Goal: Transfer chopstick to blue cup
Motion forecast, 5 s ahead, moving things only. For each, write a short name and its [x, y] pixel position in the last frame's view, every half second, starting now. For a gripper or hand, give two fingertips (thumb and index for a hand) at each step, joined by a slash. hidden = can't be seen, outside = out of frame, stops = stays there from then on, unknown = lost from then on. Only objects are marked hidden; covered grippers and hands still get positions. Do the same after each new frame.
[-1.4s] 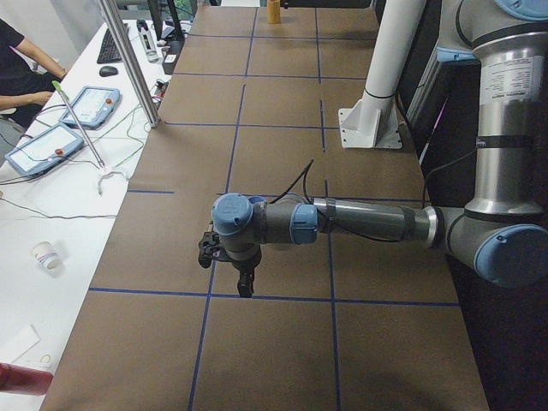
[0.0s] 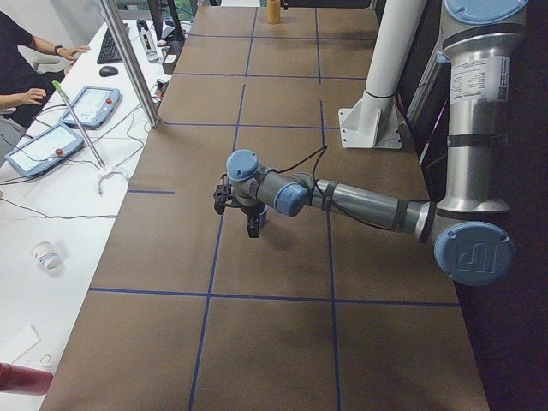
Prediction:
blue cup: [256, 212] [256, 212] [255, 208] [254, 195] [264, 143] [271, 115] [274, 113] [276, 115] stops
hand on the left: [40, 89]/[45, 94] [38, 86]/[43, 90] [39, 86]/[44, 89] [47, 93]/[52, 95] [48, 93]/[52, 96] [48, 93]/[52, 96] [48, 93]/[52, 96] [48, 93]/[52, 96] [47, 94]/[51, 97] [42, 99]/[46, 103] [36, 104]/[41, 110]
hand on the right: [75, 59]/[89, 50] [71, 60]/[83, 52] [68, 65]/[78, 60] [68, 78]/[72, 80] stops
robot's left gripper: [256, 236]/[258, 211] [260, 229]/[260, 207] [259, 226]/[259, 213] [256, 203]/[256, 202] [261, 136]/[260, 136] [272, 116]/[272, 115] [277, 115]/[277, 114] [280, 118]/[280, 117] [275, 114]/[275, 103] [268, 115]/[267, 98] [268, 114]/[267, 97]
robot's right gripper: [287, 10]/[285, 4] [287, 10]/[286, 4] [287, 10]/[286, 5] [287, 10]/[286, 5] [287, 10]/[285, 5] [286, 11]/[284, 5] [286, 11]/[284, 6] [287, 12]/[285, 7] [287, 12]/[284, 7] [279, 1]/outside outside

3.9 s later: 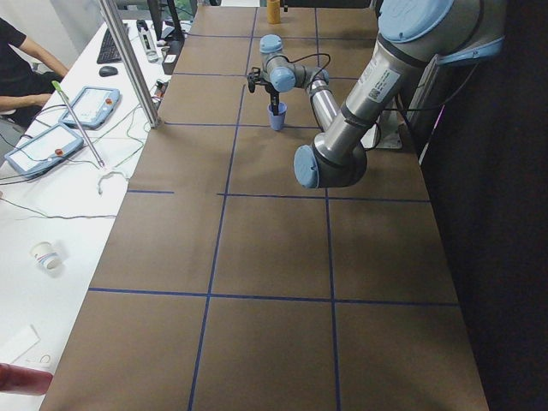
hand on the left: [48, 93]/[52, 96] [43, 98]/[47, 102] [37, 104]/[42, 109] [32, 101]/[37, 110] [27, 92]/[31, 107] [22, 82]/[26, 103] [33, 88]/[38, 100] [37, 90]/[43, 96] [21, 83]/[27, 91] [8, 76]/[13, 86] [38, 82]/[43, 89]
robot's left gripper: [277, 115]/[277, 107] [268, 115]/[268, 98] [267, 114]/[267, 97] [268, 113]/[267, 96] [269, 111]/[269, 94] stops
robot's right gripper: [287, 12]/[285, 7] [281, 4]/outside outside outside outside outside outside outside outside outside outside

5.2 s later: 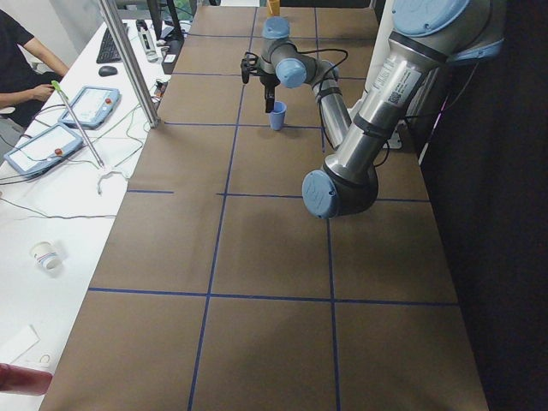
pink chopstick: [270, 4] [255, 17] hidden hidden hidden hidden hidden hidden hidden [271, 104] [271, 104]
robot's left gripper: [268, 113]/[268, 95] [261, 128]/[263, 110] [260, 137]/[262, 119] [260, 141]/[262, 123] [260, 142]/[263, 124] [261, 142]/[263, 124] [260, 143]/[263, 125] [252, 165]/[259, 148] [241, 200]/[253, 180] [232, 239]/[247, 216] [247, 258]/[256, 231]
robot's right gripper: outside [244, 1]/[245, 1] [244, 32]/[244, 32] [254, 58]/[255, 59] [266, 72]/[266, 71] [272, 80]/[273, 80] [270, 77]/[273, 73] [265, 48]/[269, 41] [260, 15]/[260, 7] [268, 1]/outside [279, 4]/outside

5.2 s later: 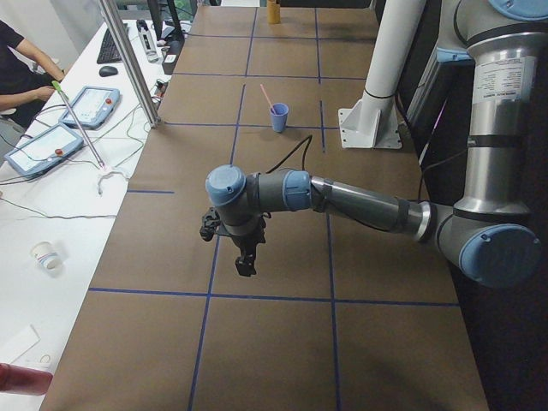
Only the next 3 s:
robot's left gripper: [253, 273]/[262, 244] [261, 291]/[270, 262] [262, 292]/[270, 262] [260, 288]/[267, 258] [256, 284]/[264, 254] [254, 281]/[262, 252] [254, 279]/[263, 250]
robot's right gripper: [279, 4]/outside [276, 6]/outside [278, 10]/[276, 3] [280, 10]/[279, 3] [286, 8]/[285, 1] stops

